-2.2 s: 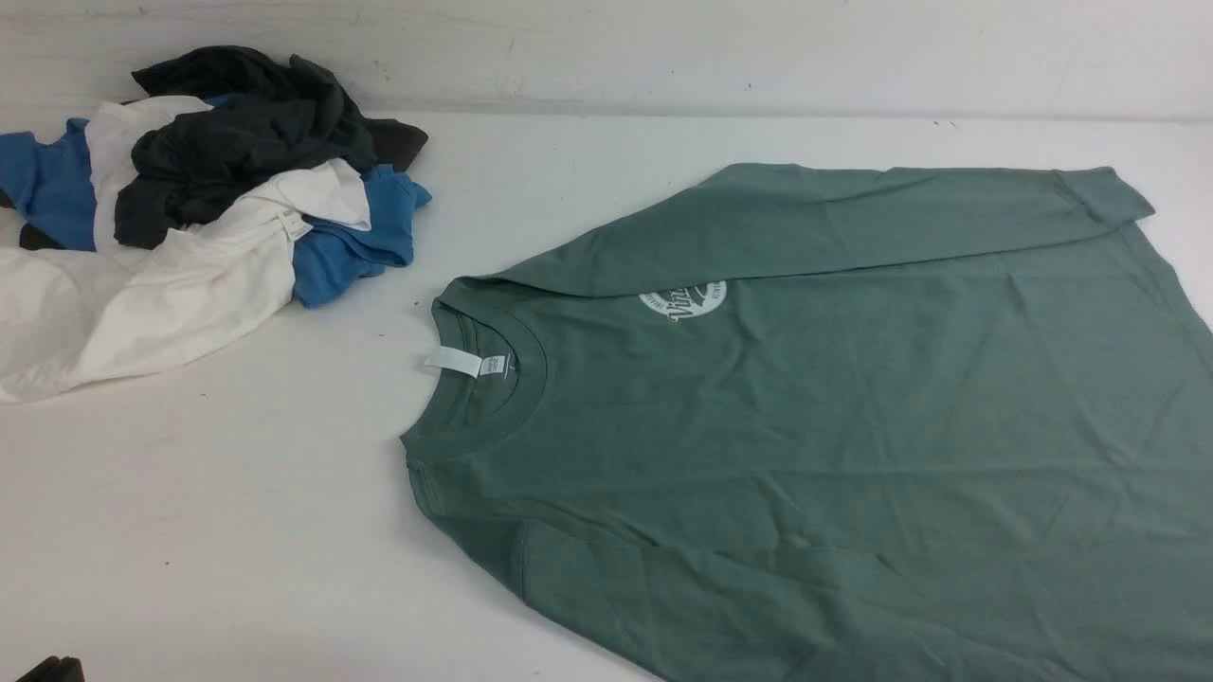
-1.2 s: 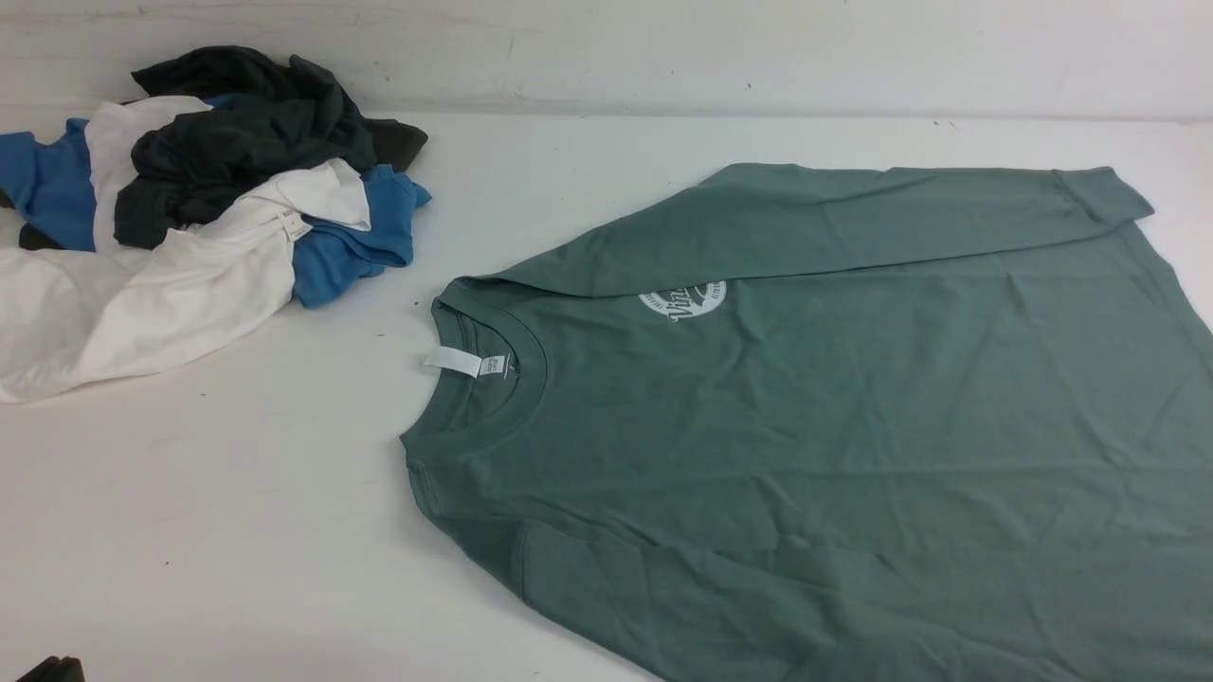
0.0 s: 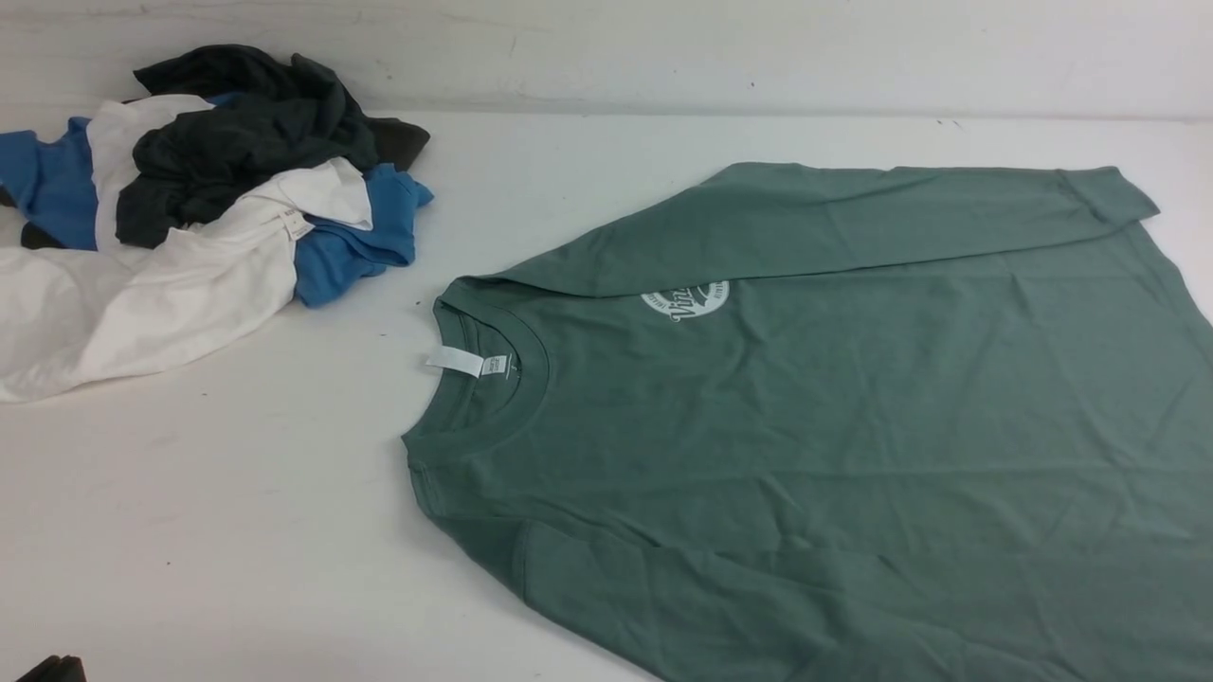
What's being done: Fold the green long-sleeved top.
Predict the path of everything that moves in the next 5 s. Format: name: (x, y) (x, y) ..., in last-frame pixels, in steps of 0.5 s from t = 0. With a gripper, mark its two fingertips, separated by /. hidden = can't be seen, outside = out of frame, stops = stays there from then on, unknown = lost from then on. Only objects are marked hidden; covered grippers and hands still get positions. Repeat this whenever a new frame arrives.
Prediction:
robot's left gripper: outside outside (175, 667)/(175, 667) (168, 660)/(168, 660) (167, 659)/(167, 659) (180, 669)/(180, 669) (161, 654)/(161, 654) (158, 585)/(158, 585) (331, 554)/(333, 554) (382, 520)/(432, 505) (451, 500)/(501, 482)
robot's right gripper: outside outside outside outside outside outside outside outside (1209, 217)/outside outside outside

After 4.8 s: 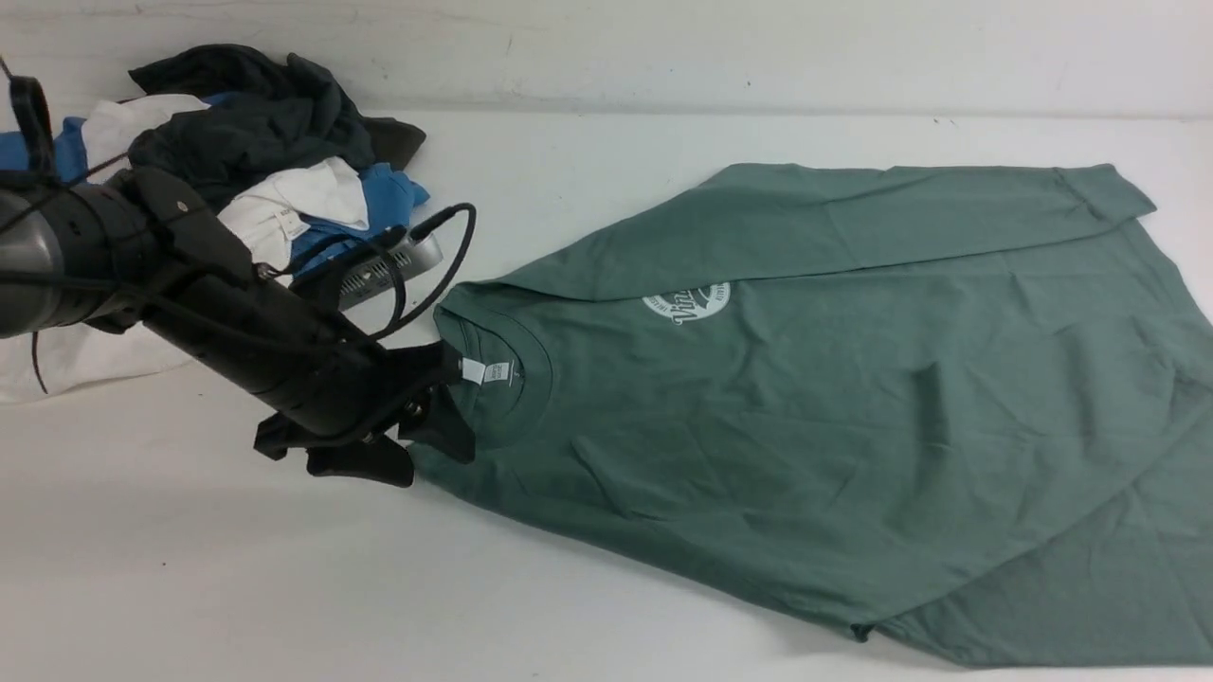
green long-sleeved top: (881, 405) (883, 404) (826, 435) (736, 481) (729, 482) (724, 483) (724, 483) (728, 481) (745, 469) (753, 468) (751, 483)
robot's left gripper: (425, 481)/(476, 460) (461, 494)/(506, 478) (412, 540)/(414, 540) (231, 646)/(237, 647) (197, 632)/(261, 641) (224, 521)/(290, 528) (223, 523)/(290, 528) (223, 523)/(290, 527) (242, 408)/(308, 412) (243, 392)/(308, 397) (243, 392)/(308, 397)
robot's right gripper: outside outside outside outside (1147, 262)/(1157, 264) (1016, 205)/(1052, 210) (984, 229)/(1017, 236) (1005, 234)/(1007, 234) (1130, 39)/(1132, 39) (1200, 262)/(1202, 263) (1154, 523)/(1171, 525)

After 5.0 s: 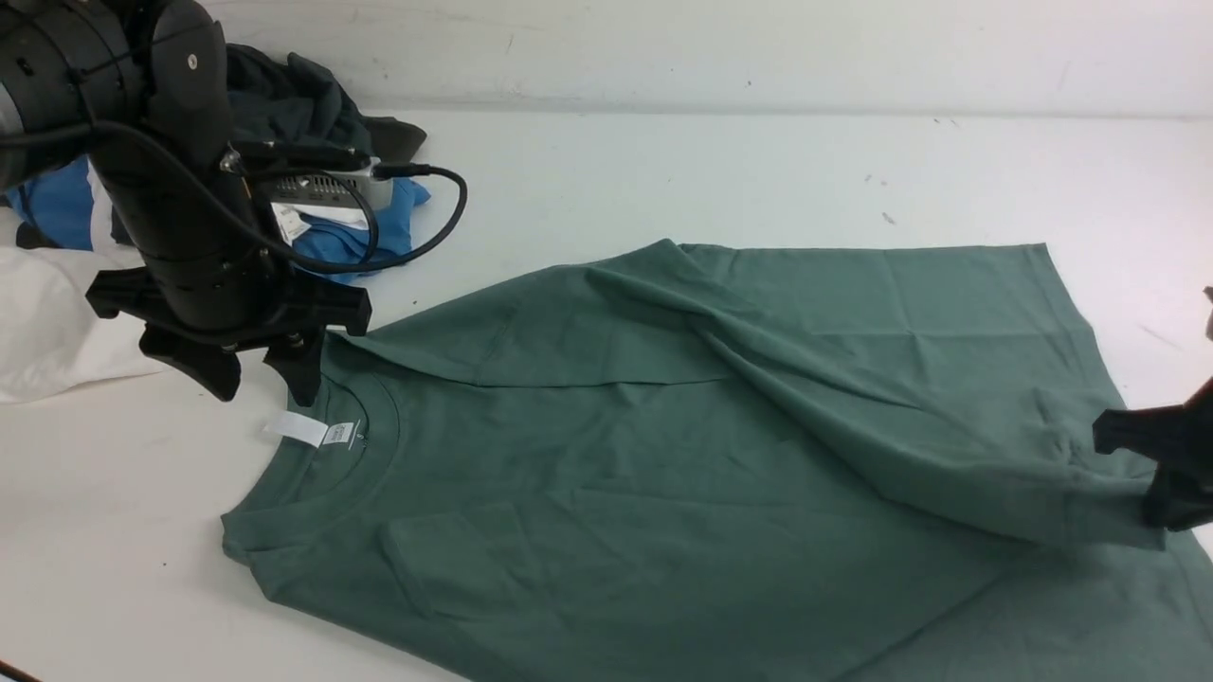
green long-sleeved top: (751, 483) (751, 483) (751, 483) (751, 483) (750, 483) (745, 485) (717, 484) (701, 494) (684, 502) (689, 437) (696, 368)
robot's left gripper: (242, 392)/(308, 397) (240, 356)/(305, 364) (224, 649)/(293, 649) (284, 643)/(348, 637) (269, 615)/(329, 602) (287, 593)/(292, 593) (249, 576)/(253, 576) (238, 578)/(242, 578) (196, 583)/(200, 582) (246, 369)/(250, 368) (315, 299)/(318, 298)
robot's right gripper: (1159, 520)/(1170, 522) (1180, 495)/outside (1211, 634)/outside (1204, 627)/outside (1202, 628)/outside outside outside outside outside (1171, 289)/(1175, 289) (988, 176)/(992, 176)

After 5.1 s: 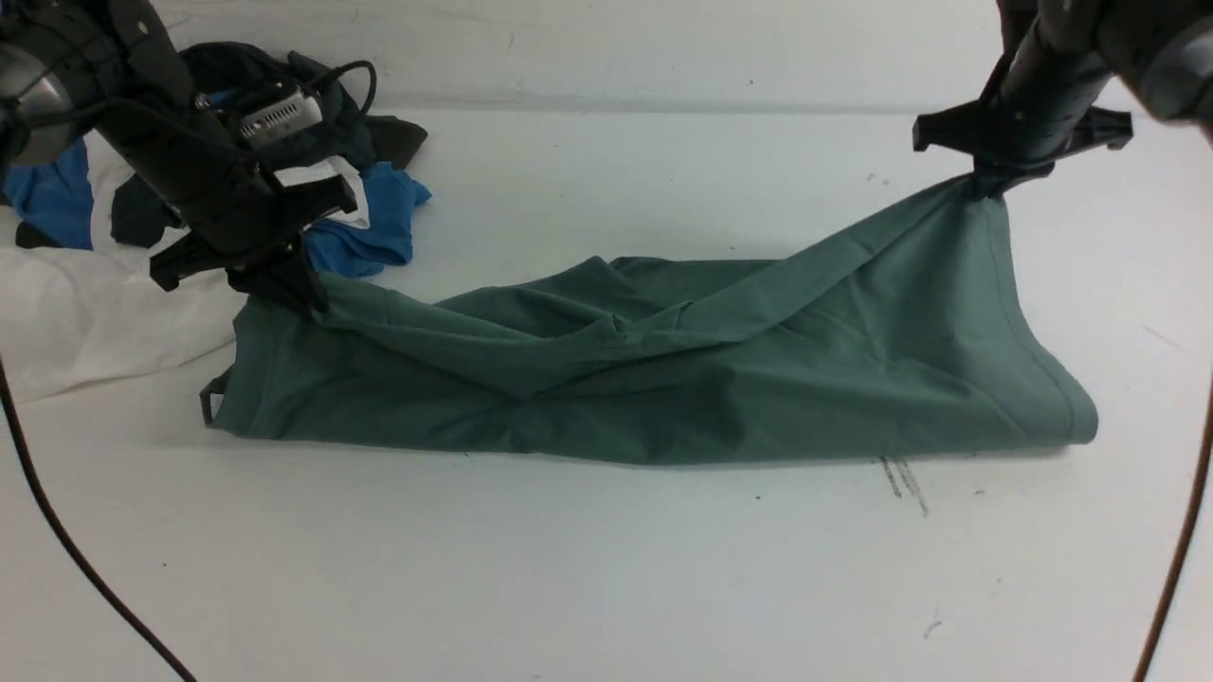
green long-sleeved top: (697, 354) (678, 364) (668, 365) (665, 366) (667, 366) (664, 359) (649, 341) (652, 354) stops
robot's left gripper: (323, 309)/(326, 307) (304, 282)/(341, 269) (360, 187)/(391, 183) (570, 318)/(576, 321) (611, 300)/(655, 322) (650, 268)/(652, 269) (629, 173)/(633, 174) (528, 184)/(569, 183) (512, 208)/(554, 207) stops
robot's right gripper: (976, 192)/(980, 192) (950, 260)/(993, 256) (1035, 168)/(1101, 165) (1083, 340)/(1132, 339) (1059, 370)/(1104, 370) (1056, 376)/(1101, 376) (1056, 375)/(1101, 375) (1027, 321)/(1069, 320) (950, 366)/(994, 369) (955, 352)/(1000, 355) (994, 333)/(998, 333)

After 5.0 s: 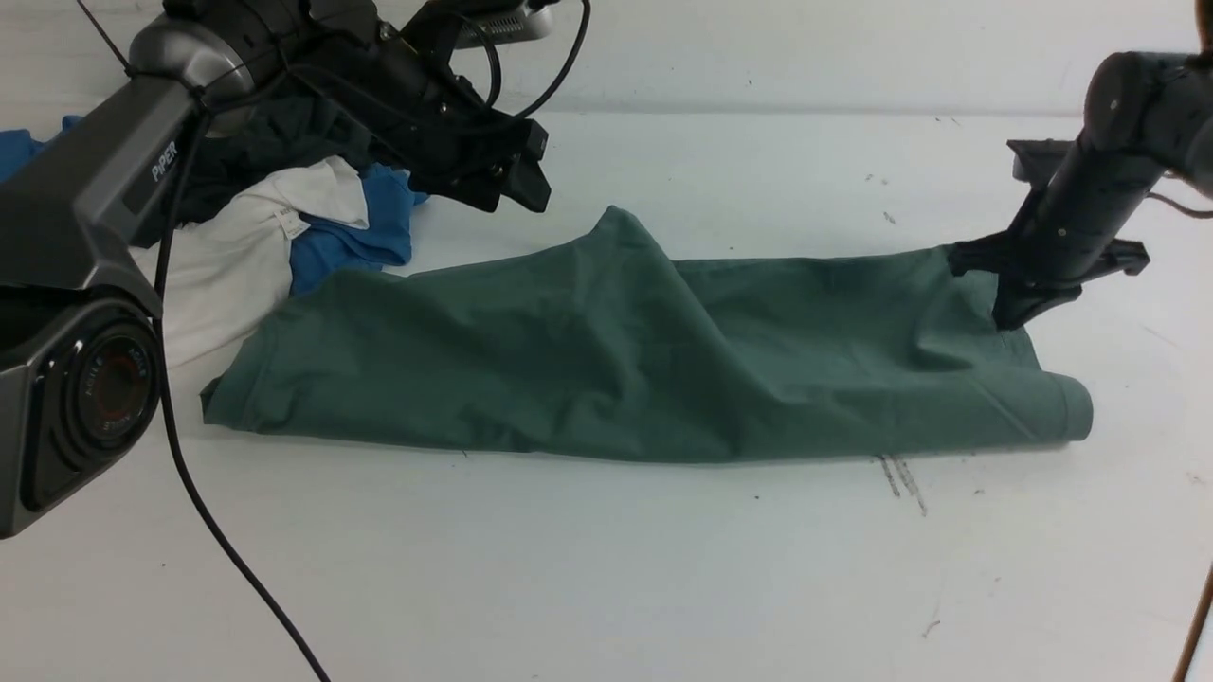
green long-sleeved top: (652, 354) (652, 354) (652, 354) (652, 354) (672, 352) (690, 350) (690, 350) (690, 350) (797, 388) (840, 404) (829, 404)
robot's left gripper: (512, 205)/(554, 204) (496, 205)/(539, 207) (496, 196)/(539, 198) (496, 193)/(539, 195) (496, 193)/(539, 195) (499, 212)/(541, 214) (500, 209)/(541, 212) (492, 238)/(534, 237) (368, 180)/(369, 180) (341, 280)/(356, 278) (365, 300)/(418, 290)
robot's right gripper: (998, 325)/(1000, 325) (990, 310)/(992, 310) (972, 349)/(997, 350) (988, 346)/(990, 346) (1089, 313)/(1091, 313) (1083, 266)/(1141, 267) (1016, 343)/(1080, 354) (1027, 342)/(1033, 343) (1177, 400)/(1184, 400) (1211, 458)/outside (1208, 458)/outside

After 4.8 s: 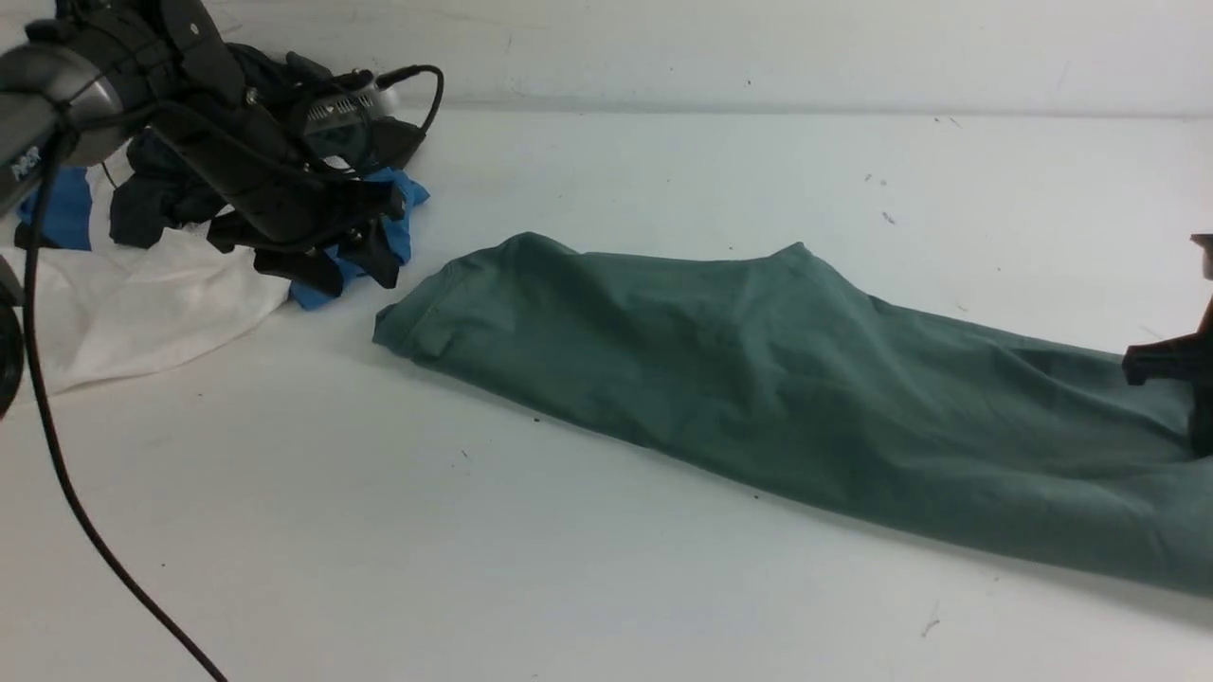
green long-sleeved top: (840, 404) (814, 406) (788, 408) (732, 417) (609, 449) (707, 447) (773, 464) stops
robot's left gripper: (355, 291)/(401, 282) (391, 328)/(443, 318) (416, 353)/(420, 352) (229, 321)/(233, 321) (150, 293)/(154, 292) (665, 264)/(669, 263) (996, 389)/(1006, 388) (919, 316)/(970, 308) outside outside outside
robot's right gripper: (1210, 458)/outside (1205, 458)/(1211, 458) (1205, 457)/(1211, 458) (1142, 441)/(1157, 444) (1144, 379)/outside outside outside outside outside outside outside

